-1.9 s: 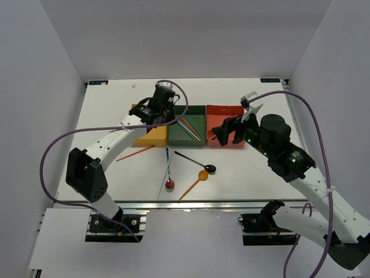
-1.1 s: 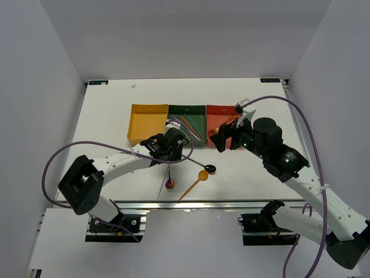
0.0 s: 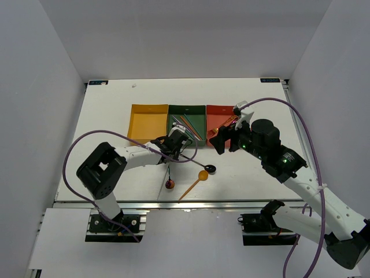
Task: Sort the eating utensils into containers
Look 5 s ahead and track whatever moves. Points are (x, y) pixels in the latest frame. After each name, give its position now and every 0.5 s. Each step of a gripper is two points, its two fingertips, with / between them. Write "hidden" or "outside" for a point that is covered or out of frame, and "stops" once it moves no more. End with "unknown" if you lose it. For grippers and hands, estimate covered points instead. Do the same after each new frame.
white chopstick: (165, 177) (165, 177) (172, 160) (179, 138) (187, 126) stops
robot's left gripper: (168, 154)/(173, 155) (172, 155)/(173, 155) (172, 150)/(173, 150) (166, 104)/(167, 104) (165, 99)/(166, 98) (167, 100)/(171, 96) (158, 103)/(172, 93) (128, 135)/(142, 122) (128, 160)/(132, 143) (135, 165)/(137, 149) (135, 166)/(136, 151)
robot's right gripper: (210, 139)/(226, 131) (210, 139)/(226, 131) (210, 139)/(226, 131) (215, 135)/(233, 129) (220, 133)/(238, 128) (220, 133)/(238, 128) (218, 134)/(236, 128) (215, 137)/(233, 130) (213, 140)/(230, 133) stops

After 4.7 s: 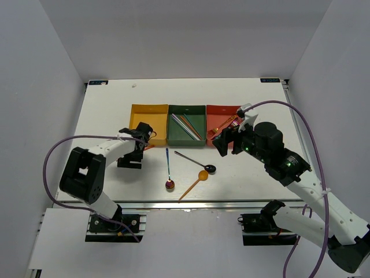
red-orange chopstick: (135, 153) (135, 153) (135, 153) (135, 153) (135, 153) (135, 153) (135, 153) (135, 154) (137, 160) (139, 164) (143, 173)
robot's left gripper: (135, 166)/(136, 150) (134, 164)/(135, 151) (127, 153)/(138, 140) (140, 146)/(157, 151) (140, 142)/(153, 153) (144, 147)/(156, 158) (145, 147)/(156, 157) (145, 149)/(155, 159) (148, 149)/(158, 159) (154, 157)/(158, 160) (159, 161)/(159, 161)

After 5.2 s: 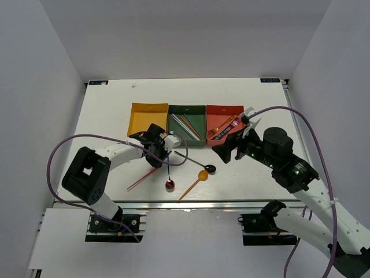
red-orange chopstick: (144, 177) (155, 159) (178, 121) (186, 118) (187, 123) (188, 125) (187, 125) (187, 125) (187, 125) (187, 125) hidden
orange spoon: (194, 185) (194, 185) (194, 185) (194, 185) (194, 185) (194, 185) (194, 185) (194, 185) (195, 185) (186, 181) (157, 135)
robot's left gripper: (160, 166)/(160, 166) (166, 148)/(166, 148) (176, 91)/(176, 91) (169, 97)/(169, 97) (174, 104)/(176, 103) (176, 109)/(189, 100) (123, 123)/(144, 116) (101, 153)/(121, 145) (100, 151)/(121, 142) (100, 151)/(121, 142) (90, 154)/(110, 142)
robot's right gripper: (212, 146)/(227, 135) (214, 137)/(230, 128) (221, 128)/(240, 123) (220, 128)/(239, 123) (220, 128)/(238, 123) (216, 129)/(235, 125) (204, 152)/(224, 153) (181, 181)/(200, 185) (190, 185)/(202, 190) (192, 188)/(192, 188) (155, 134)/(155, 134)

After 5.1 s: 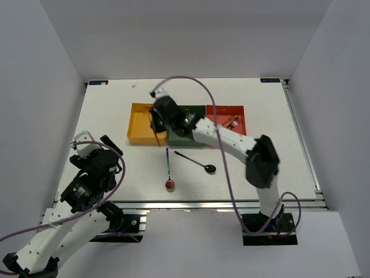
orange spoon: (152, 126) (153, 117) (150, 112) (150, 123) (150, 126) (150, 126) (150, 126) (150, 126) (150, 126) (150, 126) (147, 124)
iridescent metal spoon: (169, 170) (169, 170) (169, 170) (169, 170) (169, 170) (169, 170) (168, 169) (163, 178) (152, 147) (147, 110) (150, 123)
robot's right gripper: (152, 126)/(152, 126) (152, 118)/(152, 118) (151, 114)/(152, 113) (145, 114)/(159, 105) (158, 149)/(173, 144) (166, 167)/(173, 165) (168, 169)/(168, 169) (164, 178)/(164, 178) (154, 154)/(154, 154) (147, 110)/(147, 110) (147, 116)/(157, 109)

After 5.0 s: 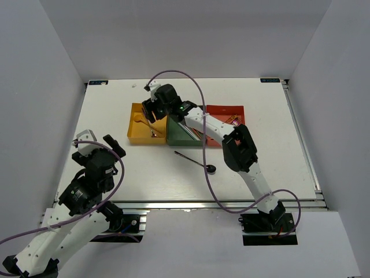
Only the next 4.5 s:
black spoon: (196, 162) (196, 162) (196, 162) (194, 162) (165, 139) (151, 118) (148, 119) (147, 125) stops
robot's left gripper: (95, 151)/(115, 141) (95, 151)/(115, 141) (97, 151)/(117, 141) (97, 151)/(118, 141) (97, 151)/(117, 141) (96, 151)/(116, 141) (97, 151)/(117, 141) (95, 151)/(114, 141) (83, 152)/(102, 139) (84, 152)/(102, 139)
robot's right gripper: (147, 116)/(157, 109) (181, 147)/(189, 137) (193, 166)/(199, 157) (194, 164)/(194, 164) (174, 166)/(174, 166) (145, 109)/(145, 109) (147, 114)/(156, 109) (173, 108)/(191, 101) (243, 137)/(264, 139) (256, 141)/(278, 146)

